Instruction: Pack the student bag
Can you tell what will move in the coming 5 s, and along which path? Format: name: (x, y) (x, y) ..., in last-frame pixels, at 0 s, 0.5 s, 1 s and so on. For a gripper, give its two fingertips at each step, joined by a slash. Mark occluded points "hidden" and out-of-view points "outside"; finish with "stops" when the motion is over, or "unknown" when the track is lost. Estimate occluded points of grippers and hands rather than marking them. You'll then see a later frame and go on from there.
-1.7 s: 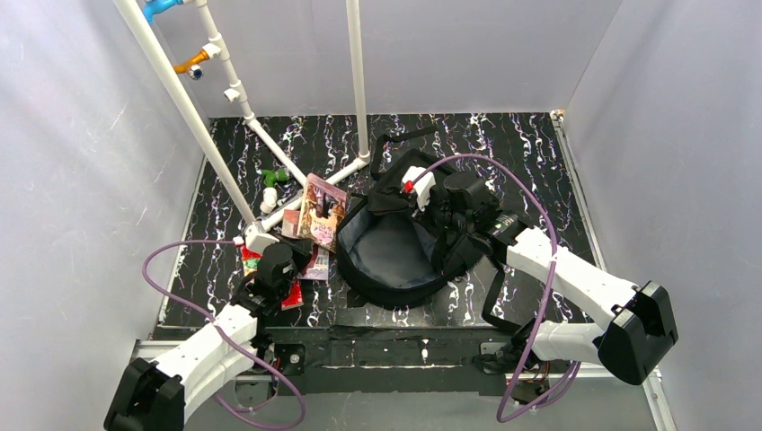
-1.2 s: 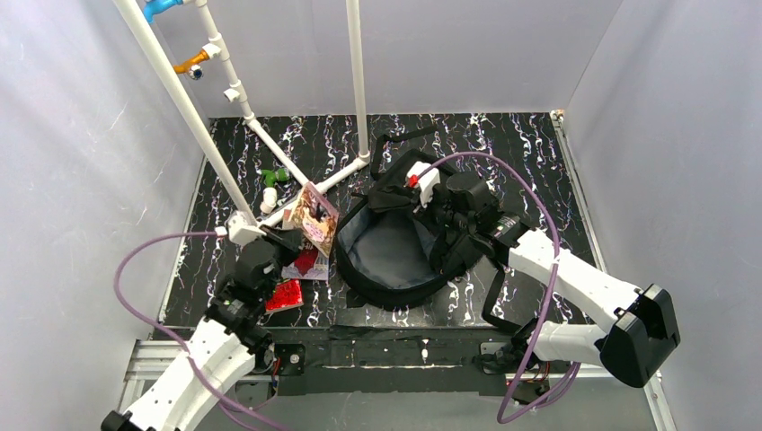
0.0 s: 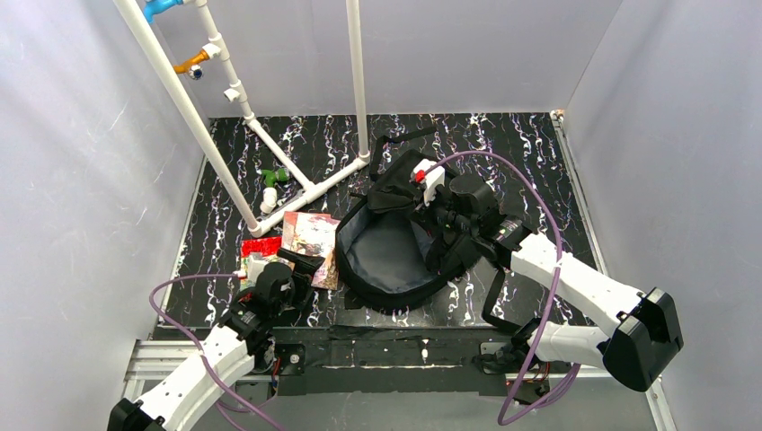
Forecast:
pink and lilac book with dark red figure: (306, 245) (305, 242) (297, 248) (296, 254) stops
left gripper: (323, 260)/(313, 279) (316, 267)/(311, 280) (306, 265)/(301, 276) (307, 263)/(301, 274) stops
right gripper: (407, 200)/(411, 210) (407, 204)/(411, 213) (407, 205)/(411, 214) (406, 208)/(409, 217) (391, 225)/(394, 237) (348, 269)/(352, 286) (322, 278)/(324, 299) (313, 277)/(314, 297) (310, 274)/(311, 295) (308, 272)/(308, 294) (303, 273)/(300, 293)

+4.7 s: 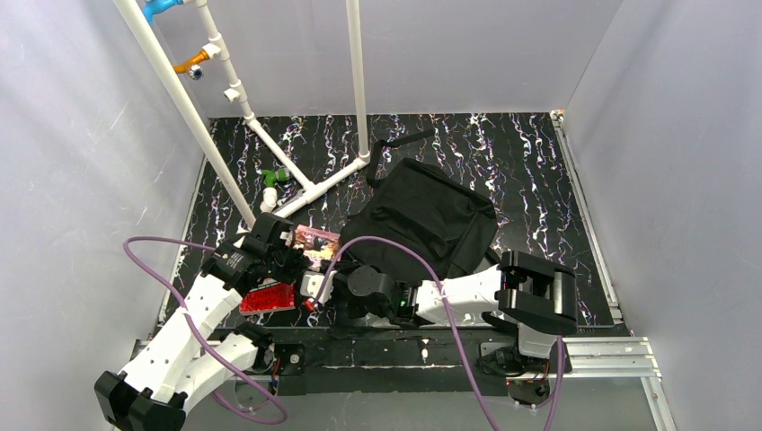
black backpack: (418, 233) (418, 233) (418, 233) (418, 233) (418, 233) (417, 235) (417, 236) (417, 236) (414, 234) (408, 229) (402, 223)
pink book with colourful illustrated cover: (311, 250) (309, 249) (308, 249) (306, 249) (305, 245) (298, 237) (297, 232) (301, 231) (318, 232) (345, 234) (367, 242)
left gripper: (310, 257)/(305, 268) (307, 258)/(303, 269) (308, 255)/(300, 274) (314, 248)/(295, 286) (308, 249)/(294, 283) (300, 245)/(294, 258) (300, 242)/(294, 250) (304, 240)/(298, 248) (318, 240)/(312, 247) (338, 241)/(332, 248) (361, 245)/(355, 251)
right gripper: (304, 271)/(301, 293) (302, 274)/(300, 294) (300, 273)/(298, 292) (297, 269)/(294, 286) (299, 263)/(296, 281) (332, 260)/(336, 277) (343, 269)/(350, 284) (346, 279)/(356, 292) (367, 243)/(376, 254) (398, 184)/(403, 192) (408, 174)/(412, 182)

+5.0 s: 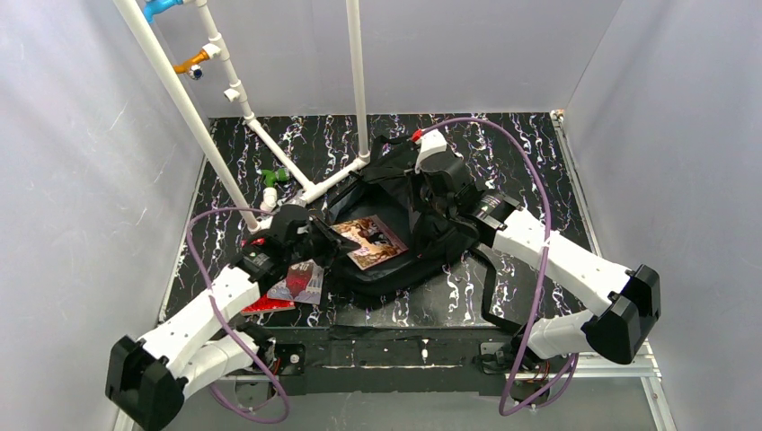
black backpack: (402, 223) (405, 223) (412, 226) (423, 231) stops
pink book with colourful illustrated cover: (367, 242) (387, 220) (405, 220) (417, 228) (416, 227) (416, 225) (416, 225) (416, 225) hidden hidden hidden
pink and lilac book with dark red figure: (298, 267) (298, 267) (298, 267) (298, 267) (298, 267) (298, 267) (302, 258) (308, 248) (316, 243) (323, 241) (325, 240)
left gripper: (361, 245)/(355, 251) (395, 218)/(390, 225) (409, 213)/(404, 221) (408, 221)/(403, 230) (360, 255)/(349, 268) (317, 283)/(301, 301) (313, 279)/(304, 296) (309, 273)/(309, 290) (300, 252)/(313, 273) (288, 225)/(317, 252) (263, 201)/(294, 238)
right gripper: (408, 174)/(412, 182) (414, 174)/(418, 182) (427, 176)/(431, 184) (441, 179)/(445, 188) (438, 185)/(441, 193) (435, 189)/(438, 198) (434, 188)/(438, 197) (433, 187)/(437, 195) (419, 192)/(424, 202) (399, 200)/(405, 211) (339, 247)/(350, 259)

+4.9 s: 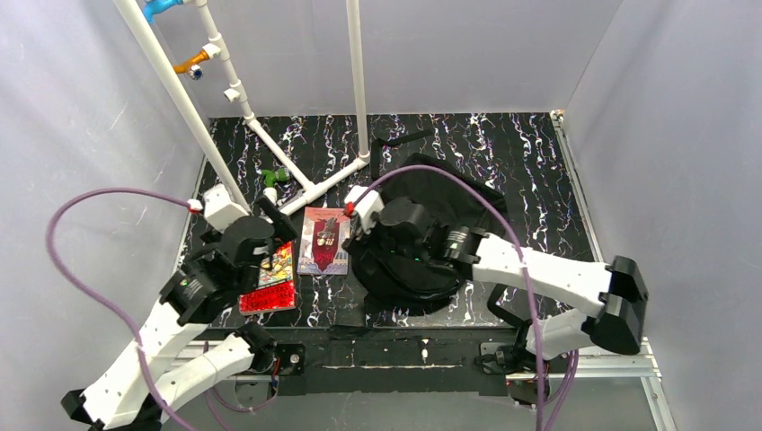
pink and lilac book with dark red figure: (325, 240) (325, 240) (327, 236) (328, 236) (329, 236) (331, 235) (336, 232) (341, 229) (343, 225) (347, 219) (351, 214)
left gripper: (263, 199)/(295, 236) (263, 209)/(291, 247) (279, 216)/(299, 257) (305, 238)/(304, 270) (320, 250)/(308, 277) (317, 246)/(308, 274) (314, 245)/(304, 268) (312, 244)/(302, 264) (313, 242)/(302, 262) (312, 239)/(300, 259) (317, 235)/(300, 254)
right gripper: (344, 243)/(355, 255) (321, 261)/(333, 275) (317, 265)/(329, 282) (325, 264)/(333, 281) (333, 256)/(338, 273) (337, 243)/(342, 259) (334, 246)/(340, 260) (328, 251)/(336, 265) (325, 256)/(334, 269) (329, 253)/(337, 267) (332, 228)/(341, 244)

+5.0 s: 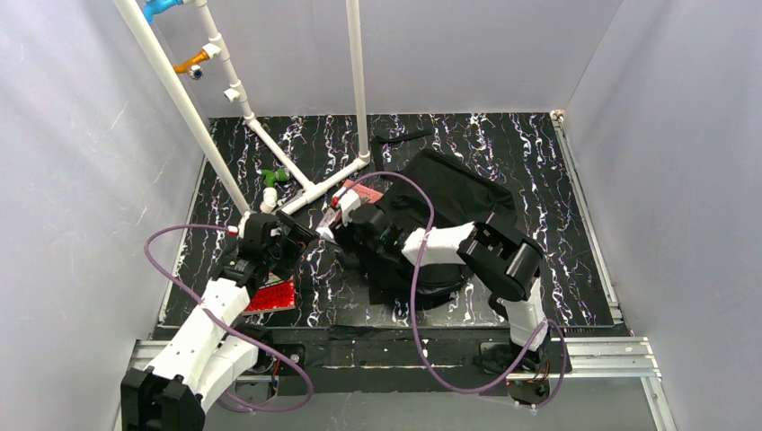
black backpack: (437, 227) (439, 223) (441, 222) (450, 225) (458, 229) (460, 230) (461, 231) stops
pink and lilac book with dark red figure: (351, 214) (351, 218) (350, 223) (353, 233) (357, 243) (362, 246) (367, 248) stops
left gripper: (317, 235)/(300, 254) (325, 231)/(306, 257) (328, 222)/(313, 241) (326, 205)/(328, 229) (331, 192)/(345, 222) (344, 212)/(343, 233) (354, 234)/(337, 244) (356, 237)/(338, 251) (356, 239)/(337, 256) (358, 241)/(338, 256) (355, 246)/(338, 255)
right gripper: (332, 229)/(341, 244) (338, 211)/(346, 227) (343, 208)/(353, 223) (351, 219)/(359, 236) (358, 230)/(366, 248) (361, 233)/(369, 252) (363, 236)/(370, 254) (361, 239)/(370, 258) (363, 241)/(374, 269) stops

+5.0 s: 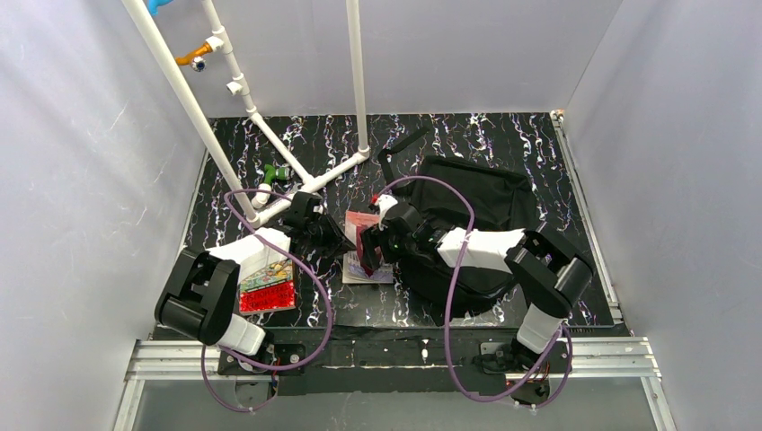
pink and lilac book with dark red figure: (368, 248) (364, 250) (368, 250) (375, 251) (376, 247) (371, 219) (371, 230) (367, 226) (363, 219) (368, 224) (374, 223)
left gripper: (355, 246)/(338, 255) (353, 245)/(339, 252) (353, 242)/(335, 251) (354, 241)/(332, 253) (345, 240)/(320, 262) (344, 217)/(319, 250) (360, 221)/(340, 250) (361, 224)/(349, 243) (355, 230)/(350, 239) (359, 239)/(353, 245) (364, 240)/(358, 246)
right gripper: (363, 239)/(371, 270) (361, 273)/(365, 295) (371, 274)/(369, 296) (383, 265)/(380, 286) (385, 263)/(383, 278) (383, 230)/(379, 238) (373, 238)/(363, 253) (367, 242)/(353, 263) (378, 225)/(367, 249) (397, 204)/(392, 217) (399, 202)/(394, 210)

